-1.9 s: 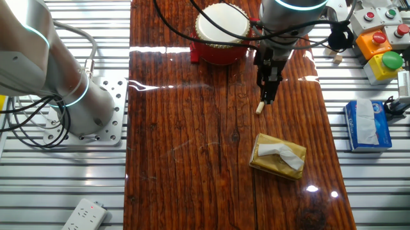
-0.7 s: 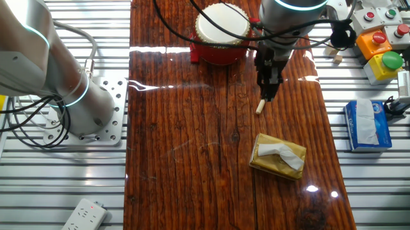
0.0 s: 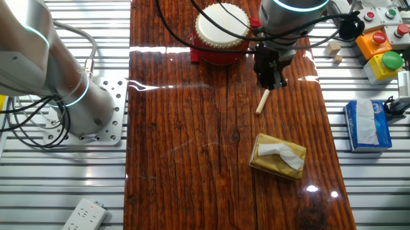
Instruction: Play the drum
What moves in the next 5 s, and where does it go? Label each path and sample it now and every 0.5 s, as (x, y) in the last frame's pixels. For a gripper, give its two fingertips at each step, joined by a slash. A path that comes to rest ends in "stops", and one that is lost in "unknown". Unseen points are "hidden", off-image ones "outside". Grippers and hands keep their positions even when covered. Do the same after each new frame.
gripper: (259, 80)/(263, 90) (261, 85)/(261, 85) (262, 85)/(262, 85) (262, 84)/(262, 84) (256, 83)/(269, 89) (257, 87)/(270, 94) (260, 92)/(271, 98) stops

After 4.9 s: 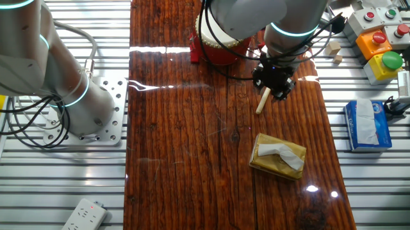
wooden drumstick: (266, 93) (266, 93) (266, 93) (266, 93) (266, 93) (266, 93) (267, 94) (268, 93) (269, 88) (268, 83) (266, 78)
gripper: (262, 94)/(273, 100) (262, 94)/(273, 100) (264, 96)/(270, 99) (262, 94)/(273, 100) (262, 94)/(273, 100) (261, 97)/(272, 103) (261, 98)/(271, 104) (265, 100)/(268, 102) (266, 93)/(269, 95) (265, 87)/(268, 89) (260, 76)/(264, 78)

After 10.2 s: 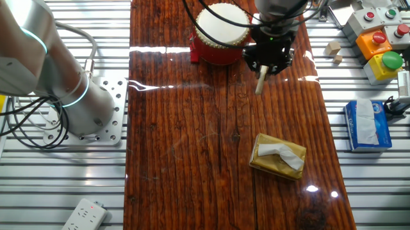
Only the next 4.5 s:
wooden drumstick: (264, 70) (263, 70) (259, 65) (249, 59) (240, 54) (236, 53) stops
gripper: (260, 77)/(265, 78) (260, 77)/(264, 78) (253, 71)/(258, 72) (244, 66)/(248, 67) (237, 61)/(241, 61) (232, 62)/(237, 62) stops

